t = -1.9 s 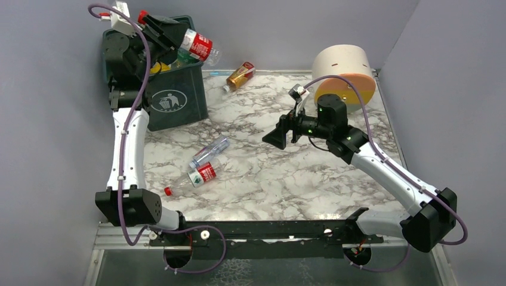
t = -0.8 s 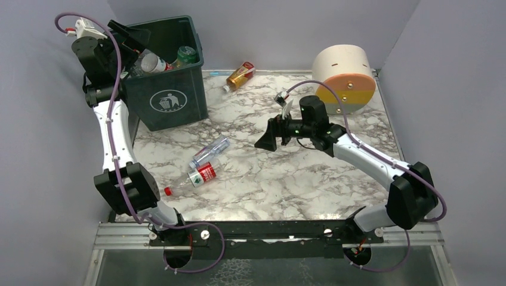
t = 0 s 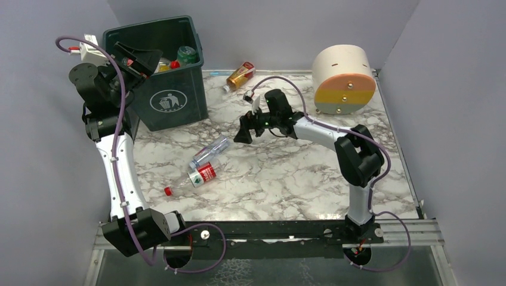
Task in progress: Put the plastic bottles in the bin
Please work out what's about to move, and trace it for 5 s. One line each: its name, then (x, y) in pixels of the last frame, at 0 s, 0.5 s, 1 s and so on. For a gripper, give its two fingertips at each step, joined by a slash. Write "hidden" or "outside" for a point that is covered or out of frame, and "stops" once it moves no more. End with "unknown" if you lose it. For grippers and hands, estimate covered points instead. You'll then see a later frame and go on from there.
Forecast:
clear bottle with pale cap: (210, 152) (210, 152) (209, 152) (209, 151) (208, 151) (208, 151) (208, 151) (208, 151) (207, 149) (213, 147) (222, 144)
left gripper: (162, 52)/(118, 43) (161, 74)/(123, 54) (161, 89)/(127, 63) (161, 90)/(127, 63) (161, 90)/(128, 63) (162, 90)/(129, 64) (169, 83)/(129, 67) (175, 82)/(131, 72) (177, 84)/(134, 74) (178, 85)/(135, 74) (180, 91)/(142, 75)
right gripper: (234, 141)/(250, 143) (224, 140)/(240, 144) (217, 142)/(233, 146) (218, 149)/(233, 153) (219, 154)/(234, 158) (222, 152)/(237, 157) (219, 149)/(234, 154) (218, 154)/(234, 156) (219, 154)/(235, 155) (223, 153)/(239, 156) (231, 150)/(246, 155)

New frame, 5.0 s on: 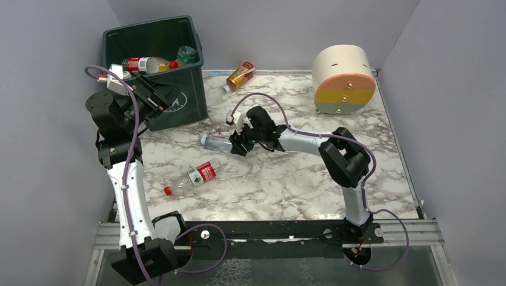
clear bottle with pale cap: (221, 145) (230, 135) (247, 115) (255, 108) (255, 113) (254, 112) (251, 95) (206, 57) (164, 43) (145, 56) (145, 66)
left gripper: (179, 91)/(140, 75) (207, 93)/(167, 77) (234, 101)/(196, 86) (249, 104)/(213, 92) (256, 102)/(220, 92) (255, 103)/(219, 95) (250, 83)/(217, 75) (206, 46)/(178, 39) (159, 29)/(136, 25) (142, 35)/(103, 29) (145, 39)/(103, 31)
right gripper: (231, 151)/(245, 156) (239, 143)/(253, 149) (255, 127)/(268, 136) (262, 123)/(277, 133) (260, 127)/(279, 138) (259, 127)/(279, 138) (262, 131)/(283, 144) (265, 132)/(287, 146) (265, 137)/(285, 148) (261, 141)/(282, 150) (252, 152)/(272, 157)

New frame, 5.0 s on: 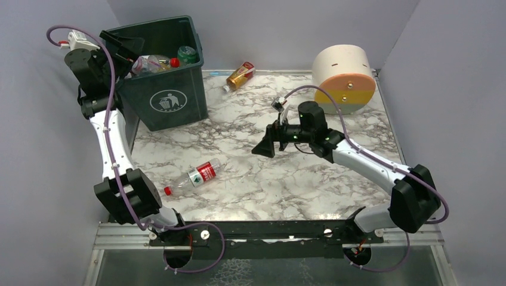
clear bottle with red label and red cap: (196, 177) (196, 177) (196, 177) (196, 176) (197, 175) (207, 166) (222, 150) (230, 135) (233, 125) (236, 115) (234, 110)
left gripper: (145, 39)/(103, 31) (151, 48)/(106, 41) (157, 57)/(109, 51) (159, 62)/(112, 55) (161, 65)/(114, 58) (161, 74)/(117, 61) (159, 88)/(122, 65) (175, 92)/(138, 70) (196, 92)/(157, 74) (218, 92)/(177, 79) (225, 94)/(185, 80)
right gripper: (251, 152)/(272, 157) (235, 163)/(254, 168) (218, 175)/(235, 178) (213, 178)/(230, 181) (210, 180)/(227, 182) (220, 174)/(237, 177) (234, 163)/(251, 168) (240, 151)/(258, 158) (241, 143)/(261, 150) (242, 134)/(263, 143) (239, 129)/(262, 139)

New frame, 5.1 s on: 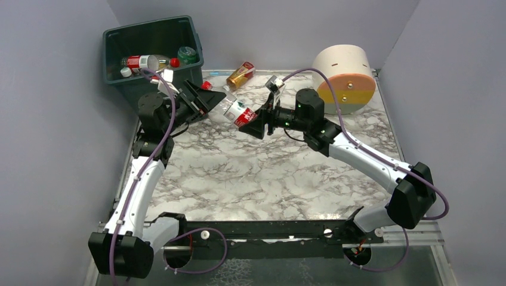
clear bottle with red label and red cap: (233, 109) (232, 109) (235, 107) (228, 93) (215, 71) (190, 64) (166, 57) stops
left gripper: (226, 95)/(187, 80) (229, 96)/(192, 83) (231, 92)/(197, 79) (223, 77)/(190, 65) (208, 55)/(177, 42) (180, 43)/(145, 31) (152, 32)/(113, 21) (135, 31)/(97, 15) (135, 42)/(96, 27) (176, 54)/(143, 36) (256, 72)/(230, 49)
right gripper: (239, 129)/(262, 138) (237, 130)/(261, 138) (238, 130)/(262, 140) (247, 123)/(269, 137) (262, 111)/(281, 129) (258, 114)/(275, 130) (253, 118)/(270, 131) (254, 105)/(268, 113) (241, 83)/(252, 89) (237, 85)/(248, 92) (281, 71)/(294, 89)

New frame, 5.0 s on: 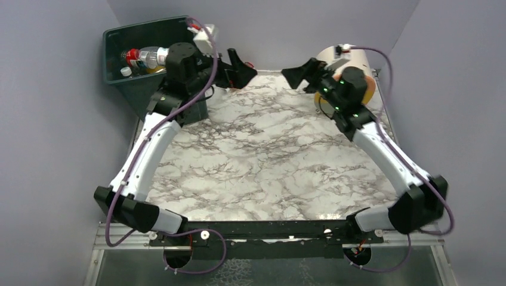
amber tea bottle: (240, 77) hidden (240, 77) (240, 77) (240, 76) (244, 79) (249, 74) (219, 61) (166, 47) (116, 40) (125, 53)
left gripper: (257, 73)/(231, 49) (266, 70)/(237, 61) (258, 67)/(228, 64) (249, 68)/(221, 66) (248, 74)/(222, 71) (251, 81)/(228, 77) (256, 80)/(234, 73) (228, 71)/(206, 60) (179, 61)/(156, 47) (135, 57)/(109, 39) (140, 56)/(111, 39)
right gripper: (281, 71)/(294, 88) (293, 89)/(307, 108) (291, 104)/(306, 121) (283, 111)/(300, 124) (281, 112)/(298, 125) (283, 114)/(301, 127) (289, 118)/(308, 133) (292, 122)/(311, 138) (291, 124)/(311, 140) stops

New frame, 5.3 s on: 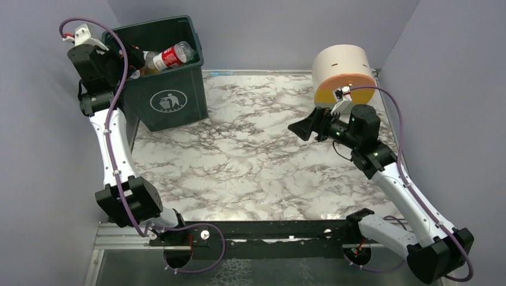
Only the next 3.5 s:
left gripper: (144, 55)/(113, 38) (164, 80)/(130, 65) (187, 106)/(153, 99) (208, 131)/(174, 131) (208, 133)/(173, 133) (204, 135)/(166, 135) (203, 135)/(165, 136) (201, 131)/(166, 132)
right gripper: (288, 126)/(306, 141) (301, 126)/(311, 141) (316, 127)/(317, 144) (330, 129)/(322, 146) (321, 133)/(317, 150) stops

